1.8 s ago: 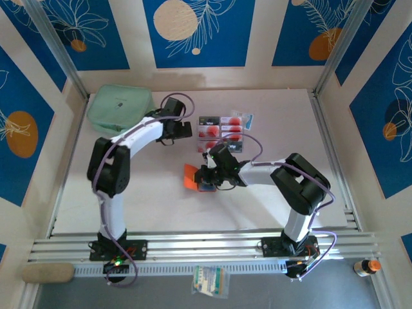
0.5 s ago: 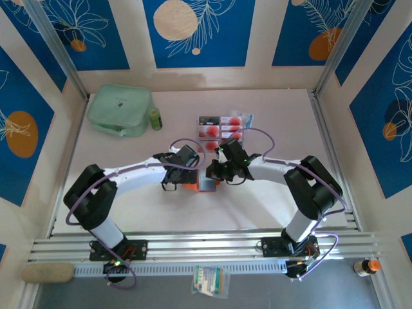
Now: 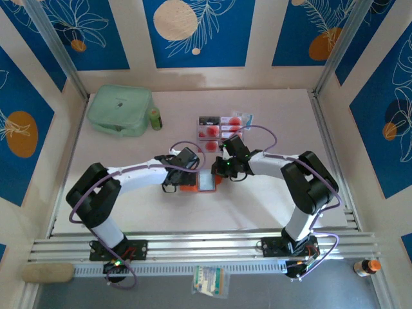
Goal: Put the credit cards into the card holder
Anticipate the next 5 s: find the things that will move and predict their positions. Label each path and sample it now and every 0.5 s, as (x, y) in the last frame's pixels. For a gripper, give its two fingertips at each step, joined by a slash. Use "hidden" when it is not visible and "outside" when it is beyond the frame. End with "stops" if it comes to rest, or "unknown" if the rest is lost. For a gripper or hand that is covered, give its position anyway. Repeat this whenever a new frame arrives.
robot's left gripper: (166, 177)/(189, 178) (169, 178)/(191, 179) (170, 177)/(192, 177) (171, 177)/(193, 177) (175, 177)/(197, 176) (176, 179)/(195, 179) (176, 179)/(194, 179) (175, 179)/(195, 179) (165, 169)/(187, 167) (155, 171)/(177, 168) (159, 179)/(181, 176)
robot's right gripper: (213, 172)/(214, 172) (212, 173)/(213, 174) (212, 172)/(214, 172) (208, 174)/(210, 174) (205, 175)/(207, 175) (204, 173)/(209, 174) (203, 170)/(210, 173) (201, 172)/(206, 174) (192, 167)/(200, 170) (182, 169)/(190, 172) (181, 168)/(189, 172)

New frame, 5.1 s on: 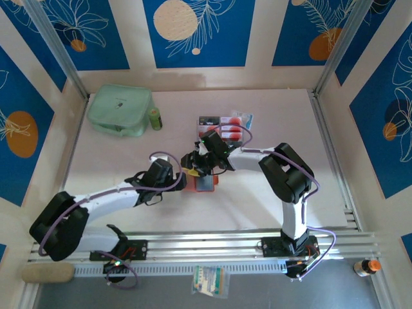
robot's left gripper: (160, 180)/(181, 178) (160, 183)/(181, 181) (161, 181)/(182, 179) (167, 175)/(188, 173) (169, 178)/(189, 177) stops
robot's right gripper: (181, 167)/(189, 171) (199, 162)/(208, 165) (214, 176)/(221, 177) (222, 177)/(222, 177) (227, 178)/(227, 178) (228, 157)/(236, 158) (213, 137)/(220, 134) (207, 141)/(214, 136) (208, 141)/(212, 137) (208, 138)/(209, 138) (207, 135)/(207, 135)

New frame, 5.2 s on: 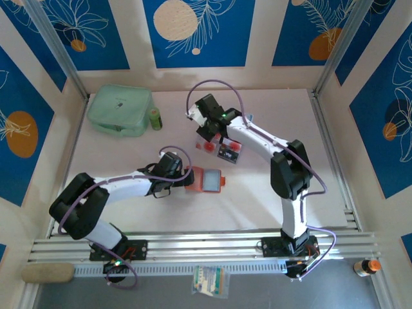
red and white credit card: (212, 136) (220, 145) (216, 160) (208, 172) (206, 173) (205, 174) (204, 175) (204, 176) (203, 178) stops
robot's right gripper: (207, 127)/(207, 127) (216, 130)/(216, 130) (221, 162)/(221, 162) (212, 169)/(212, 169) (210, 171)/(210, 171) (210, 171)/(210, 171) (210, 172)/(210, 172) (208, 173)/(208, 173) (209, 175)/(209, 175) stops

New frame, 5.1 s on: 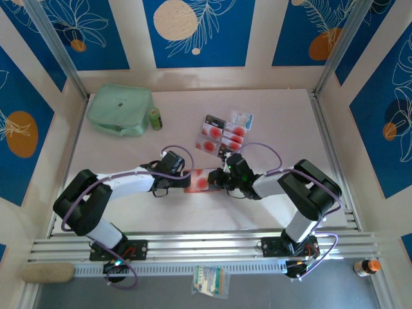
red and white credit card: (203, 180) (199, 181) (199, 181) (197, 180) (193, 182) (189, 183) stops
robot's left gripper: (163, 178)/(185, 179) (163, 179)/(185, 179) (162, 178)/(183, 178) (159, 181)/(181, 181) (159, 181)/(181, 181) (155, 181)/(177, 181) (153, 184)/(175, 183) stops
robot's right gripper: (208, 178)/(208, 178) (201, 177)/(205, 178) (203, 170)/(207, 171) (202, 177)/(202, 177) (192, 178)/(192, 178) (195, 173)/(195, 173) (196, 179)/(196, 179) (192, 181)/(192, 181) (194, 177)/(194, 177) (194, 179)/(194, 179) (192, 183)/(192, 183)

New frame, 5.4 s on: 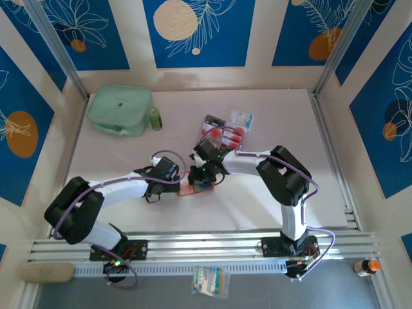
robot's left gripper: (151, 183)/(173, 183) (146, 177)/(169, 174) (145, 175)/(168, 173) (151, 169)/(174, 167) (160, 165)/(182, 163) (169, 167)/(191, 165) (173, 170)/(195, 169) (174, 174)/(195, 176) (174, 177)/(195, 179) (174, 179)/(192, 181) (174, 179)/(191, 181)
robot's right gripper: (191, 183)/(191, 183) (191, 182)/(191, 182) (194, 174)/(198, 174) (210, 173)/(218, 172) (217, 177)/(221, 177) (217, 175)/(223, 175) (212, 169)/(212, 169) (208, 174)/(208, 174) (204, 175)/(204, 175) stops

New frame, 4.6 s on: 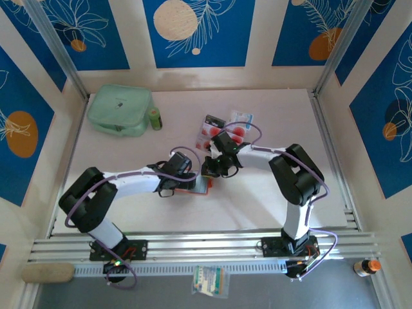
robot's left gripper: (174, 179)/(191, 181) (174, 179)/(191, 181) (174, 179)/(191, 181) (174, 178)/(192, 179) (167, 170)/(188, 171) (162, 170)/(182, 170) (160, 176)/(180, 176) (160, 174)/(180, 174) stops
robot's right gripper: (203, 174)/(204, 174) (201, 174)/(205, 175) (198, 175)/(202, 176) (196, 173)/(199, 175) (189, 168)/(197, 172) (178, 166)/(187, 170) (179, 165)/(188, 169) (195, 165)/(205, 168) (209, 180)/(217, 180) (218, 182)/(218, 182) (221, 180)/(226, 180)

